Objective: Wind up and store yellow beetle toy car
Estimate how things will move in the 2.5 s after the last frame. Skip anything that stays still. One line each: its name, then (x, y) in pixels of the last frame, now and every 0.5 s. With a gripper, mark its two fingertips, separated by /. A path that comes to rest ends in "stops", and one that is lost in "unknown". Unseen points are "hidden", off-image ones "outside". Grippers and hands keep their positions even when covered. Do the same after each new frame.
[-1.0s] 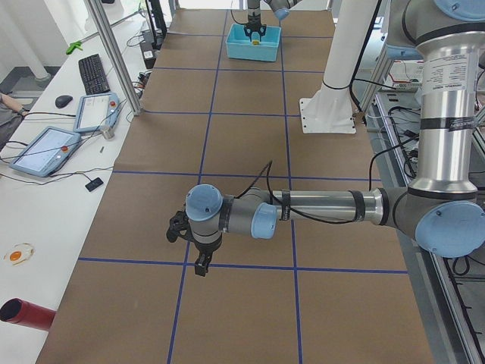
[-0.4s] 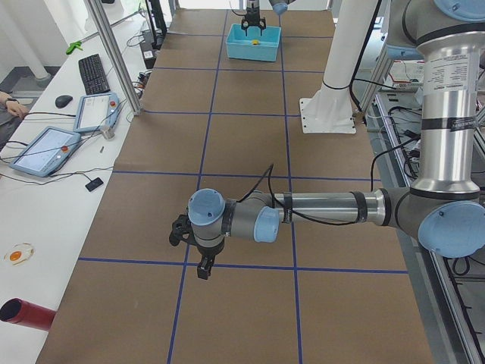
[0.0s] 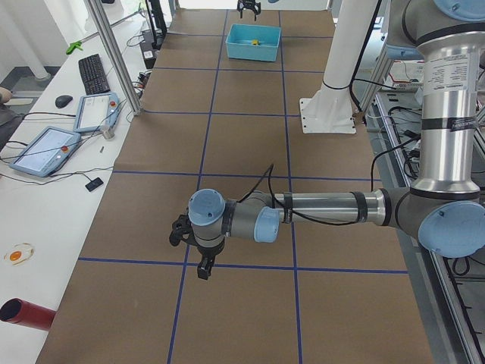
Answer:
robot's right gripper: (262, 34)/(249, 32) (265, 22)/(258, 19) (258, 20)/(255, 15) (254, 22)/(254, 16) (252, 25)/(251, 19) (252, 27)/(250, 21)

